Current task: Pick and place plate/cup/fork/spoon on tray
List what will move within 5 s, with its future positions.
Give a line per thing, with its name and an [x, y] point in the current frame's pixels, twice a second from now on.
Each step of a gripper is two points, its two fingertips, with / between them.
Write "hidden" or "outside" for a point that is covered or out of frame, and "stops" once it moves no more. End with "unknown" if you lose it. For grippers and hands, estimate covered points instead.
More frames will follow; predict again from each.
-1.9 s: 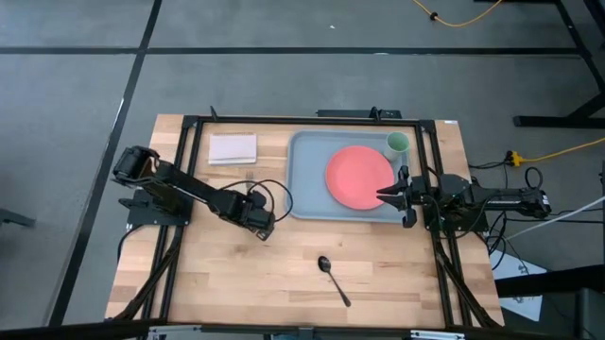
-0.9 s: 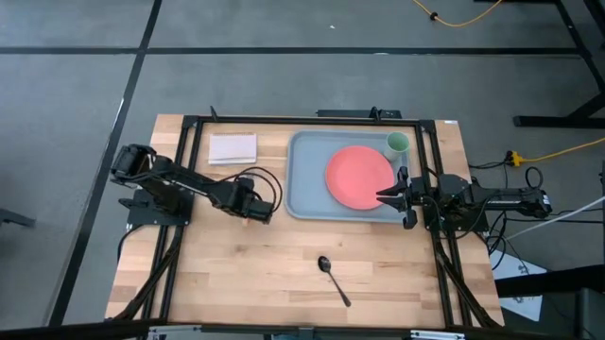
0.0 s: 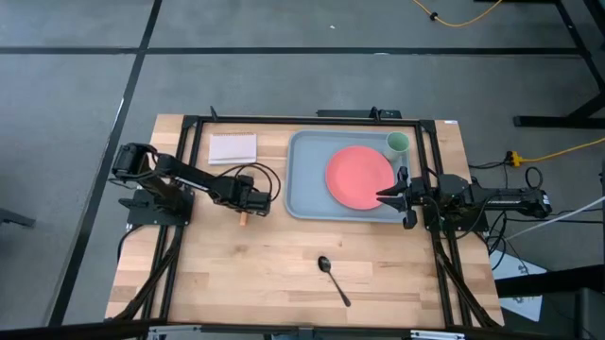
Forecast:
fork with orange handle: [246, 198] [248, 199] [272, 193] [297, 185] [303, 181] [304, 177] stops
robot's left gripper: [244, 205]/[249, 206] [247, 204]/[249, 205] [275, 194]/[277, 194] [299, 186]/[301, 186] [304, 185]/[306, 186] [308, 179]/[310, 179] [303, 176]/[307, 177] [313, 176]/[317, 177] [315, 165]/[319, 166] [317, 161]/[321, 162] [310, 162]/[314, 163]

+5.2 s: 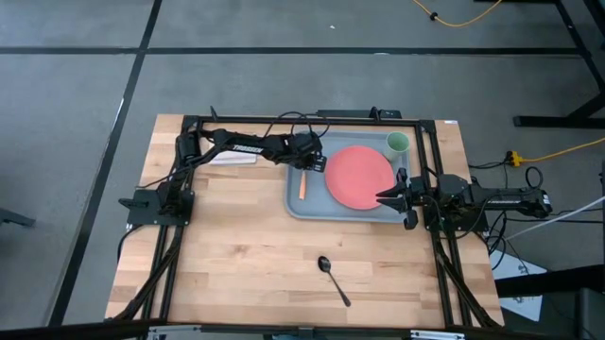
robot's left gripper: [307, 162]/[312, 163] [307, 161]/[311, 162] [331, 170]/[335, 173] [330, 234]/[331, 239] [343, 258]/[343, 264] [349, 278]/[348, 284] [346, 289]/[343, 295] [344, 288]/[342, 293] [345, 286]/[342, 292] [343, 284]/[340, 289] [335, 273]/[333, 278]

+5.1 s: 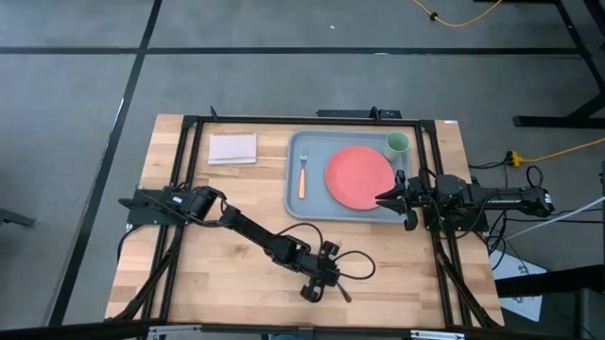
black spoon: [333, 276] [332, 275] [329, 270] [323, 256] [320, 248] hidden hidden hidden [311, 241] stops
robot's left gripper: [335, 273]/[333, 278] [329, 271]/[326, 276] [322, 260]/[320, 265] [321, 242]/[318, 246] [331, 230]/[329, 234] [336, 242]/[338, 247] [334, 254]/[338, 258] [322, 247]/[325, 251] [307, 246]/[310, 250] [309, 239]/[313, 243] [310, 239]/[314, 243]

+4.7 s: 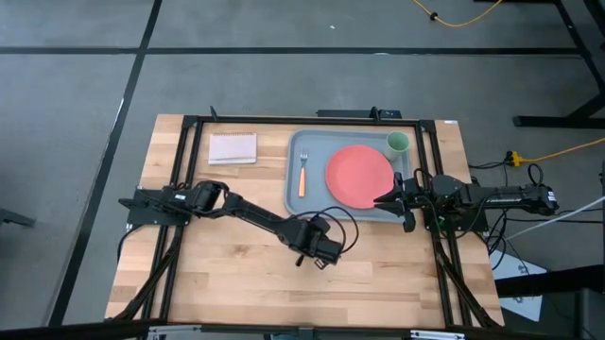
black spoon: [310, 241] [310, 241] [310, 241] [307, 249] [311, 223] [320, 170] [320, 170] [317, 167] [316, 166] [316, 170] hidden
robot's left gripper: [310, 238]/[313, 242] [309, 241]/[313, 244] [310, 245]/[310, 245] [304, 251]/[304, 251] [313, 245]/[313, 245] [321, 174]/[321, 174] [321, 171]/[321, 171] [317, 167]/[317, 167] [316, 167]/[317, 167] [315, 167]/[318, 167] [314, 170]/[316, 173]

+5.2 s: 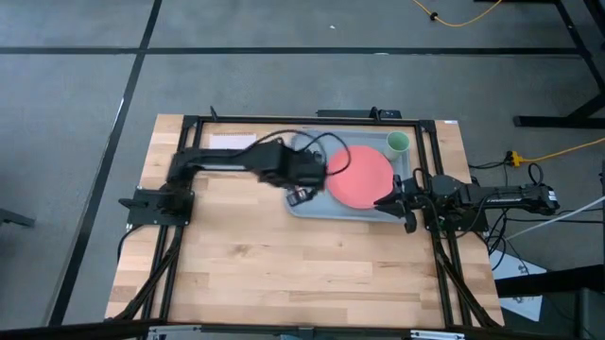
robot's left gripper: [291, 167]/[292, 170] [270, 182]/[271, 185] [262, 186]/[262, 189] [249, 185]/[250, 188] [245, 187]/[246, 190] [244, 179]/[244, 182] stops
robot's right gripper: [375, 207]/[373, 203] [383, 208]/[381, 204] [388, 199]/[388, 195] [390, 193]/[390, 190] [390, 193]/[390, 189] [390, 193]/[390, 189] [382, 200]/[381, 196] [385, 201]/[383, 196] [382, 204]/[381, 199] stops

